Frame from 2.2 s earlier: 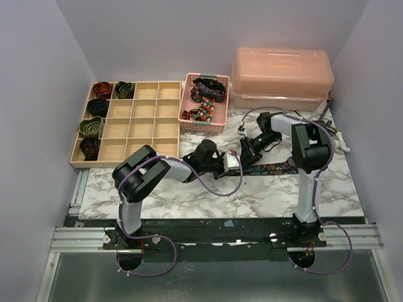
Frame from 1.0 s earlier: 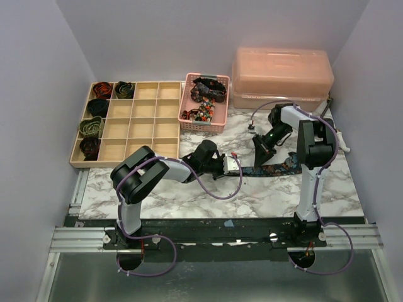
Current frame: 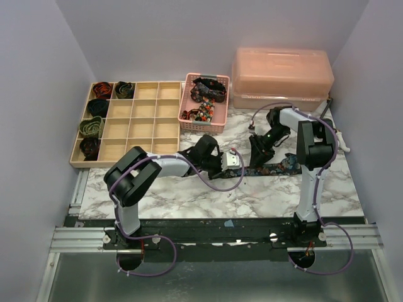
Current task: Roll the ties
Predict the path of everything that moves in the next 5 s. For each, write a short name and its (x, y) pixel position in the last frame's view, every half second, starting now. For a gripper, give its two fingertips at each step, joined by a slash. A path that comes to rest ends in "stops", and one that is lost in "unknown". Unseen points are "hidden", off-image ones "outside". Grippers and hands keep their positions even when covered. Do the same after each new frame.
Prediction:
robot's left gripper: (227, 173)/(228, 176) (229, 172)/(229, 175) (229, 172)/(229, 175) (229, 168)/(231, 177) (230, 169)/(231, 172) (231, 170)/(232, 173) (231, 170)/(232, 173) (225, 165)/(229, 178) (228, 167)/(230, 180) (233, 170)/(234, 175) (233, 171)/(234, 175)
robot's right gripper: (251, 165)/(256, 166) (239, 165)/(241, 166) (233, 170)/(234, 170) (234, 171)/(234, 171) (235, 165)/(239, 167) (230, 167)/(234, 169) (232, 169)/(235, 171) (234, 173)/(234, 173) (236, 172)/(236, 172) (236, 169)/(239, 171) (236, 169)/(239, 171)

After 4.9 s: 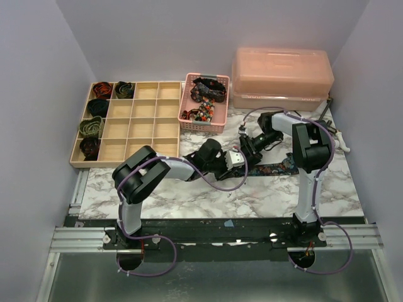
dark floral tie: (277, 169) (277, 169) (277, 168) (277, 167) (274, 166) (273, 165) stops
robot's left gripper: (233, 170)/(234, 175) (233, 170)/(234, 175) (229, 164)/(232, 179) (240, 163)/(241, 174) (233, 174)/(234, 178) (233, 172)/(234, 176) (233, 169)/(235, 178) (229, 164)/(233, 180) (241, 168)/(242, 172) (235, 173)/(236, 177) (234, 172)/(235, 177)
robot's right gripper: (237, 167)/(241, 169) (237, 172)/(237, 172) (244, 172)/(244, 172) (244, 171)/(244, 171) (244, 168)/(249, 172) (235, 170)/(238, 171) (239, 171)/(239, 171) (244, 171)/(244, 171) (242, 168)/(245, 170) (240, 166)/(245, 170) (237, 175)/(237, 175)

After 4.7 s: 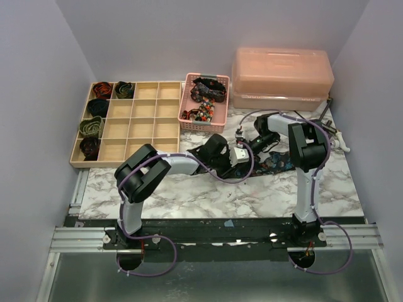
dark floral tie: (270, 165) (269, 165) (270, 165) (270, 164) (270, 164) (270, 164) (270, 164) (267, 166) (264, 167) (265, 169) (265, 172)
robot's left gripper: (235, 172)/(236, 176) (233, 169)/(236, 180) (234, 165)/(237, 179) (237, 169)/(238, 174) (237, 170)/(238, 175) (232, 165)/(235, 178) (238, 161)/(241, 175) (238, 169)/(238, 174) (235, 171)/(236, 176) (235, 167)/(237, 177) (242, 168)/(243, 174)
robot's right gripper: (235, 169)/(241, 173) (240, 175)/(240, 175) (240, 173)/(240, 173) (240, 167)/(244, 170) (236, 168)/(237, 170) (245, 170)/(245, 170) (247, 169)/(247, 169) (243, 167)/(245, 169) (237, 166)/(240, 168) (246, 174)/(246, 174) (249, 174)/(249, 174)

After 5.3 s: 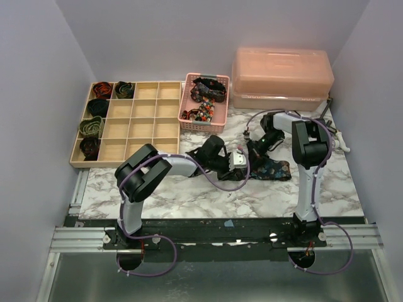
dark floral tie: (265, 171) (265, 168) (274, 170) (276, 170) (282, 169) (281, 165) stops
robot's right gripper: (249, 171)/(249, 171) (256, 168)/(258, 168) (291, 148)/(297, 147) (281, 162)/(285, 163) (307, 159)/(313, 159) (303, 172)/(308, 173) (298, 153)/(305, 154) (298, 152)/(298, 152) (306, 152)/(306, 152) (305, 162)/(308, 163) (304, 144)/(313, 144)

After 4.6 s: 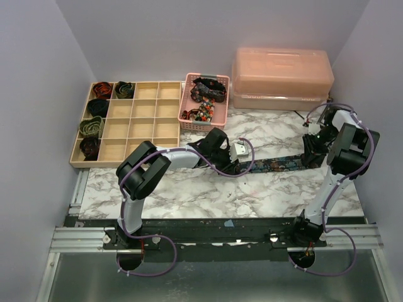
robot's left gripper: (233, 170)/(233, 173) (233, 170)/(233, 173) (233, 169)/(234, 173) (232, 168)/(234, 173) (227, 166)/(230, 171) (228, 167)/(230, 172) (228, 167)/(230, 172) (229, 167)/(230, 172) (223, 164)/(228, 180) (226, 164)/(230, 175) (235, 165)/(237, 170)
robot's right gripper: (305, 165)/(310, 165) (299, 140)/(307, 140) (257, 161)/(261, 162) (259, 171)/(263, 172) (260, 164)/(265, 163) (258, 130)/(270, 130) (238, 156)/(245, 161) (232, 166)/(235, 168) (235, 169)/(235, 169) stops

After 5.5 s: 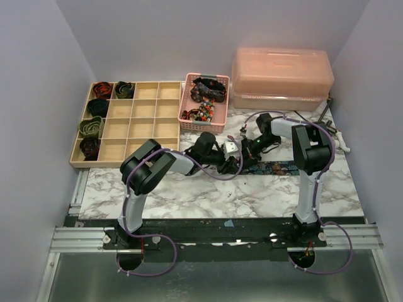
robot's left gripper: (238, 164)/(239, 169) (239, 163)/(240, 169) (239, 165)/(240, 170) (239, 165)/(239, 170) (232, 163)/(234, 176) (233, 161)/(235, 176) (248, 168)/(248, 174) (243, 170)/(243, 175) (242, 170)/(243, 175) (239, 169)/(240, 174) (239, 170)/(240, 175)
robot's right gripper: (238, 169)/(238, 169) (241, 165)/(243, 166) (246, 159)/(250, 161) (240, 163)/(243, 165) (244, 166)/(244, 166) (248, 168)/(248, 168) (249, 170)/(249, 170) (250, 171)/(250, 171) (252, 168)/(254, 170) (244, 165)/(249, 170) (243, 169)/(243, 169)

